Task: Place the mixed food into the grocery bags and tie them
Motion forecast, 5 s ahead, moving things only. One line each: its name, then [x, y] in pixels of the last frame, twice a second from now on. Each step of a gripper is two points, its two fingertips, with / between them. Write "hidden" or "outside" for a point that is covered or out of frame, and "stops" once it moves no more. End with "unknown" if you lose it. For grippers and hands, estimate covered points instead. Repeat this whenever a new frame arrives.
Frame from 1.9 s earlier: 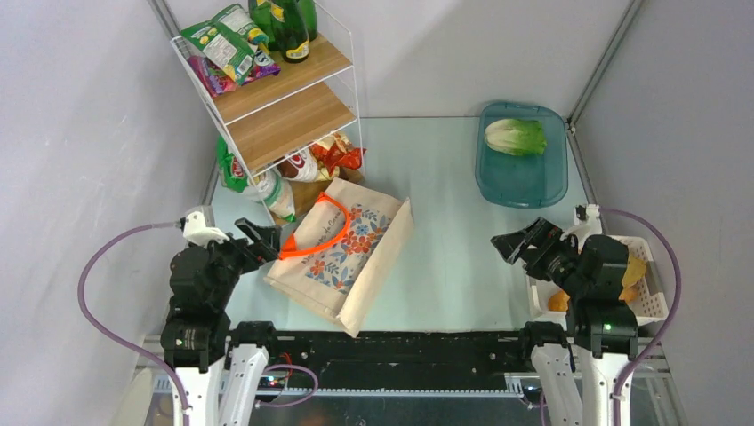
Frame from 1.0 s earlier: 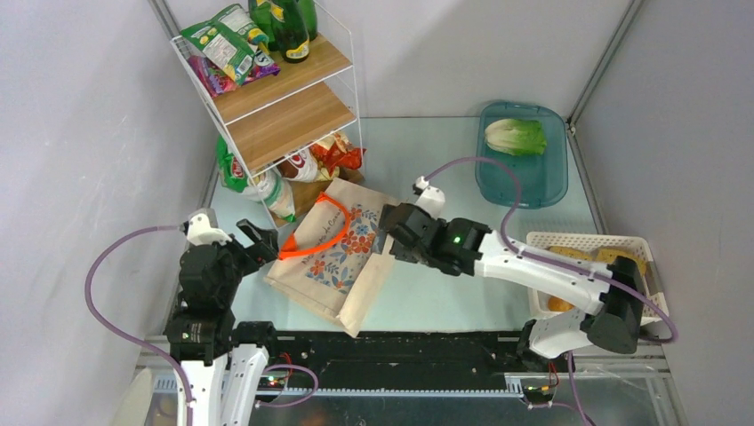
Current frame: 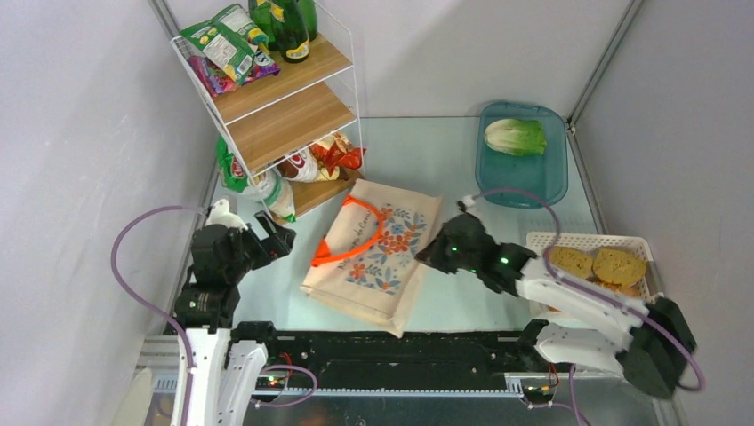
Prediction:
beige tote bag with orange handles: [375, 254] [400, 253] [411, 253] [409, 250] [394, 255] [404, 258] [418, 257] stops
pink plastic bag: hidden hidden hidden hidden [351, 247] [387, 246] [412, 245] stops
robot's left gripper: [264, 244]/[293, 232] [306, 253]/[333, 246] [336, 251]/[360, 243] [371, 248]/[371, 248] [370, 208]/[370, 208] [415, 235]/[415, 235] [423, 237]/[443, 253] [374, 216]/[402, 233] [350, 219]/[382, 223] [370, 223]/[370, 223] [367, 226]/[367, 226]
robot's right gripper: [417, 257]/[417, 257] [454, 256]/[454, 256] [454, 258]/[454, 258] [455, 259]/[455, 259] [436, 249]/[451, 254] [453, 232]/[482, 238] [465, 222]/[496, 230] [461, 205]/[494, 215] [433, 213]/[473, 208] [385, 238]/[420, 225] [395, 253]/[400, 251]

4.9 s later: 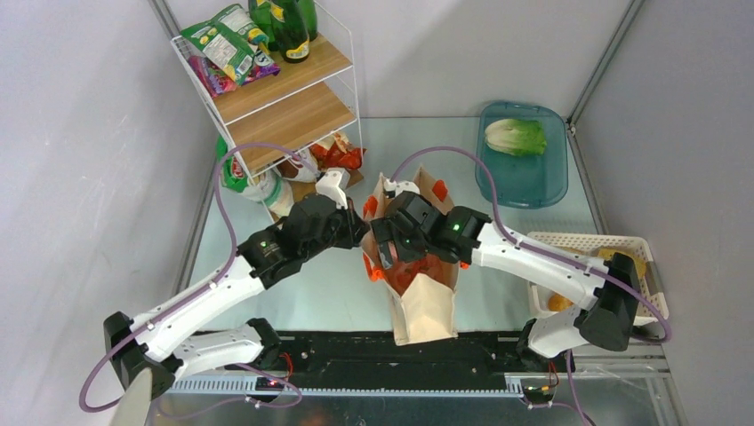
beige tote bag with orange handles: [416, 257] [415, 257] [413, 256] [411, 256] [409, 255] [409, 255] [409, 255] [410, 235] [413, 212] [416, 216] [426, 214]
pink plastic bag: [415, 247] [409, 222] [467, 220] [526, 220] [585, 219] [594, 257] [599, 280] [603, 288] stops
robot's left gripper: [368, 226]/[368, 226] [367, 227]/[367, 227] [363, 229]/[363, 229] [357, 232]/[357, 232] [355, 232]/[355, 232] [355, 232]/[355, 232] [356, 233]/[356, 233] [358, 226]/[358, 226] [369, 225]/[369, 225] [370, 215]/[370, 215] [366, 198]/[366, 198]
robot's right gripper: [382, 257]/[411, 247] [421, 210]/[421, 210] [565, 150]/[565, 150] [560, 187]/[560, 187] [593, 206]/[594, 207] [540, 191]/[577, 209] [441, 220]/[475, 214] [447, 211]/[447, 211] [458, 204]/[458, 204] [469, 199]/[469, 199] [484, 198]/[484, 198]

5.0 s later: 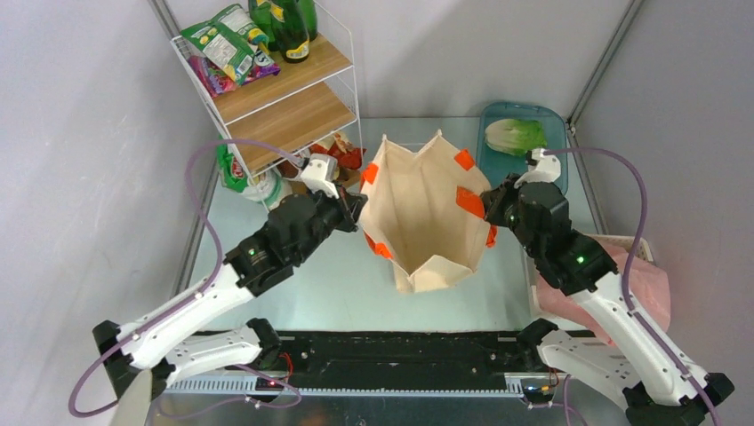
beige tote bag with orange handles: [425, 213] [437, 229] [442, 237] [444, 240] [447, 242] [450, 245] [453, 246] [457, 246] [457, 246] [461, 246] [469, 248]
red and cream chip bag: [333, 153] [333, 153] [334, 153] [335, 153] [337, 152] [339, 152] [342, 168] [349, 194] [375, 199] [425, 214] [458, 224]
robot's left gripper: [365, 196]/[365, 196] [322, 200]/[353, 199] [306, 195]/[337, 185] [322, 172]/[351, 163] [330, 165]/[343, 161] [337, 169]/[337, 169] [335, 182]/[335, 182] [325, 204]/[325, 204] [345, 206]/[345, 206] [405, 216]/[405, 216] [473, 238]/[473, 238]
robot's right gripper: [485, 193]/[485, 193] [484, 208]/[484, 208] [483, 207]/[483, 207] [483, 209]/[483, 209] [485, 208]/[485, 208] [486, 208]/[486, 208] [490, 210]/[490, 210] [484, 210]/[484, 210] [478, 206]/[478, 206] [490, 211]/[490, 211] [494, 217]/[494, 217]

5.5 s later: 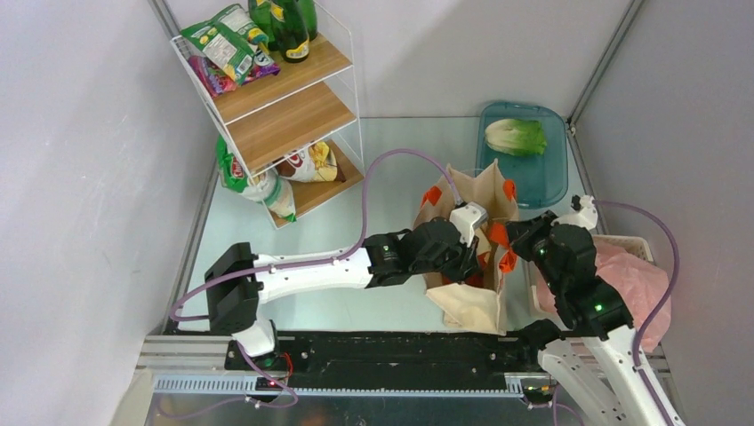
beige tote bag with orange handles: [468, 249] [467, 249] [466, 249] [456, 235] [440, 221] [424, 226] [407, 227] [390, 228] stops
red and cream chip bag: [467, 245] [464, 245] [462, 245] [442, 239] [414, 231] [398, 232] [388, 233] [380, 231] [373, 225] stops
robot's left gripper: [477, 266]/[480, 269] [436, 231]/[462, 247] [404, 217]/[430, 224] [414, 222]/[414, 222] [391, 213]/[391, 213] [365, 199]/[365, 199] [377, 207]/[377, 207] [349, 217]/[349, 217] [337, 223]/[337, 223] [338, 217]/[338, 217] [341, 218]/[341, 218]
robot's right gripper: [507, 223]/[507, 223] [511, 223]/[511, 223] [511, 223]/[511, 223] [506, 222]/[506, 222] [508, 197]/[508, 197] [494, 216]/[495, 217] [449, 201]/[465, 197] [377, 223]/[377, 223] [370, 239]/[370, 239] [396, 231]/[396, 231] [394, 197]/[410, 192]

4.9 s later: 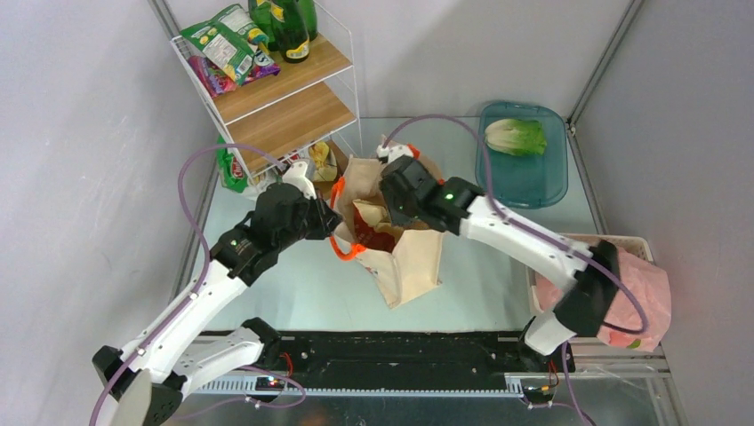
beige tote bag with orange handles: [391, 226] [391, 222] [391, 221] [422, 203] [391, 175] [383, 177] [375, 181] stops
red and cream chip bag: [376, 226] [376, 227] [375, 225] [421, 203] [386, 173] [380, 173] [376, 175] stops
robot's left gripper: [340, 217]/[340, 217] [339, 219]/[339, 219] [343, 215]/[343, 215] [374, 177]/[374, 177] [355, 134]/[355, 134] [319, 122]/[348, 127] [362, 156]/[393, 168] [453, 207]/[481, 229] [535, 248]/[555, 269] [562, 279]/[564, 280] [549, 279]/[549, 279]
robot's right gripper: [391, 214]/[399, 211] [420, 180]/[448, 176] [432, 195]/[432, 195] [457, 192]/[457, 192] [421, 175]/[421, 175] [374, 158]/[399, 160] [461, 159]/[498, 170] [567, 211]/[601, 240] [625, 222]/[653, 249] [622, 221]/[650, 244] [627, 225]/[653, 247]

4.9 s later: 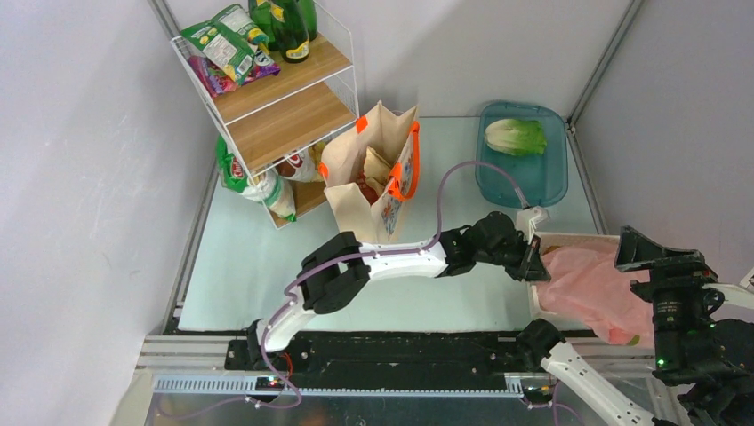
pink plastic bag: [602, 291] [601, 291] [604, 292] [558, 274] [505, 255] [458, 250] [454, 242] [452, 239] [438, 247] stops
robot's left gripper: [551, 279]/[551, 279] [535, 267]/[558, 287] [551, 282]/[570, 298] [545, 287]/[545, 287] [474, 221]/[474, 221] [419, 225]/[419, 225] [421, 211]/[421, 211] [435, 205]/[435, 205] [442, 192]/[449, 196] [412, 181]/[438, 199] [421, 235]/[447, 259]
robot's right gripper: [627, 224]/[653, 247] [624, 225]/[650, 248] [626, 224]/[649, 246] [629, 228]/[650, 250] [571, 220]/[607, 238] [489, 250]/[527, 253] [468, 266]/[502, 270] [447, 254]/[454, 254] [398, 263]/[419, 253] [447, 253]/[473, 248] [479, 257]/[508, 263]

